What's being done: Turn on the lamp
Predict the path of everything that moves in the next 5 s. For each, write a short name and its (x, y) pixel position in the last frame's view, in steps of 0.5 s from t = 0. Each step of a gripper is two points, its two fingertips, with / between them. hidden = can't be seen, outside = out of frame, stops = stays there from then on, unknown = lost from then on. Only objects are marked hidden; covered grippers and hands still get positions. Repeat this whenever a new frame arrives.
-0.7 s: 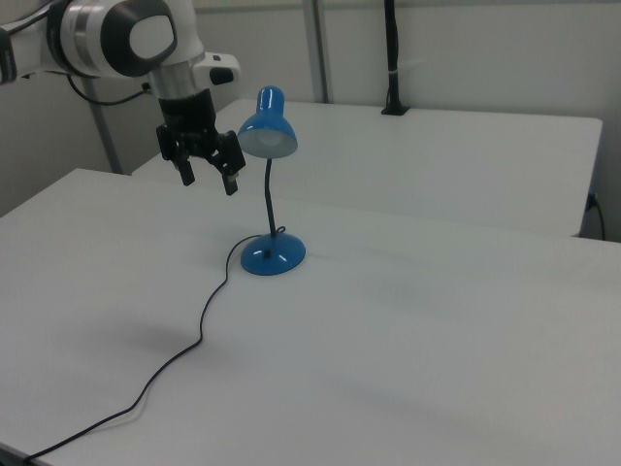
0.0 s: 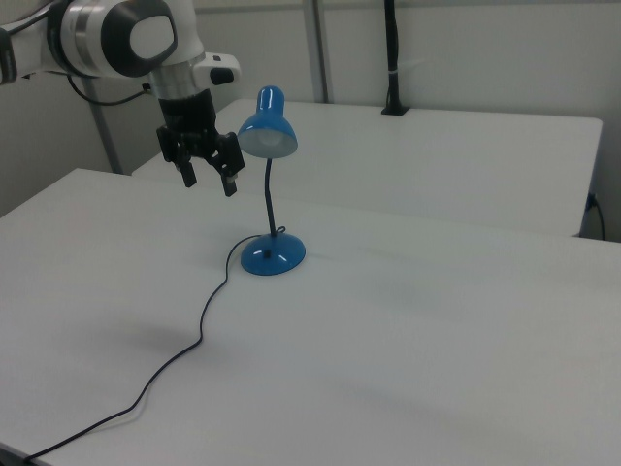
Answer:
gripper: (231, 193)/(194, 185) (219, 197)/(209, 196) (223, 218)/(221, 218) (245, 247)/(242, 247) (261, 250)/(257, 249) (270, 246)/(266, 246) (272, 248)/(267, 248) (270, 247)/(270, 247) (271, 247)/(270, 247) (270, 246)/(270, 246) (242, 257)/(242, 257)

